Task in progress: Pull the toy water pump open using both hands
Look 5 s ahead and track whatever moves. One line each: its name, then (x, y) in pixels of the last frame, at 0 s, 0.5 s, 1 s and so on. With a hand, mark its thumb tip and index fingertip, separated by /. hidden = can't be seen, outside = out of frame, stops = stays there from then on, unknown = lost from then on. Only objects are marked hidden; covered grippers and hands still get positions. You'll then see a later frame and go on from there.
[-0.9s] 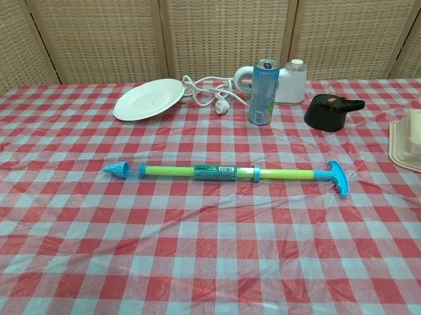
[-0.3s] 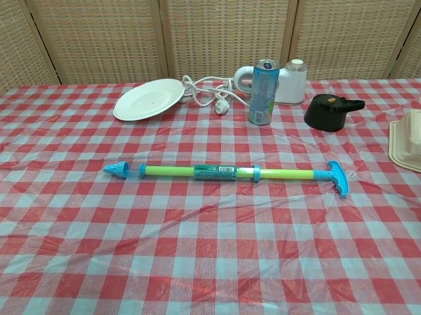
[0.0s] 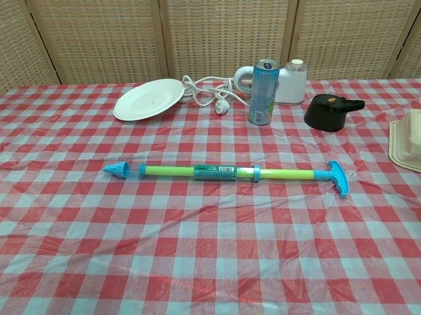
blue and green toy water pump: (228, 173) (228, 173) (228, 173) (228, 173) (228, 173) (228, 173) (227, 171) (222, 165) (185, 126) (180, 114) (175, 115)
left robot hand: outside outside outside outside outside outside outside outside outside (28, 94)/(55, 44) (53, 104)/(77, 69)
right robot hand: outside outside (397, 178)/(368, 125) (320, 182)/(308, 155) (313, 180)/(303, 158) (311, 179)/(304, 163) (315, 184)/(310, 169) (310, 179)/(308, 165) (288, 144)/(289, 129) (282, 133)/(282, 118) (278, 133)/(277, 118)

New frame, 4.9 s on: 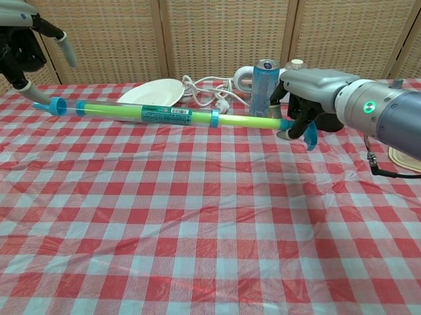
blue and green toy water pump: (176, 116) (171, 111) (169, 109) (169, 109) (163, 111) (156, 110) (157, 114) (166, 133) (178, 156) stops
left robot hand: (49, 102)/(74, 65) (71, 112)/(91, 84) (81, 111)/(95, 92) (76, 112)/(86, 96) (52, 121)/(61, 106) (25, 126)/(33, 112) (15, 129)/(26, 115) (12, 135)/(33, 105) (8, 129)/(30, 74) (0, 113)/(7, 55) outside
right robot hand: (278, 134)/(278, 119) (275, 130)/(275, 115) (275, 129)/(274, 113) (282, 126)/(282, 111) (297, 120)/(297, 105) (311, 113)/(311, 99) (321, 118)/(321, 103) (331, 132)/(320, 103) (348, 149)/(320, 93) (364, 154)/(334, 87) outside

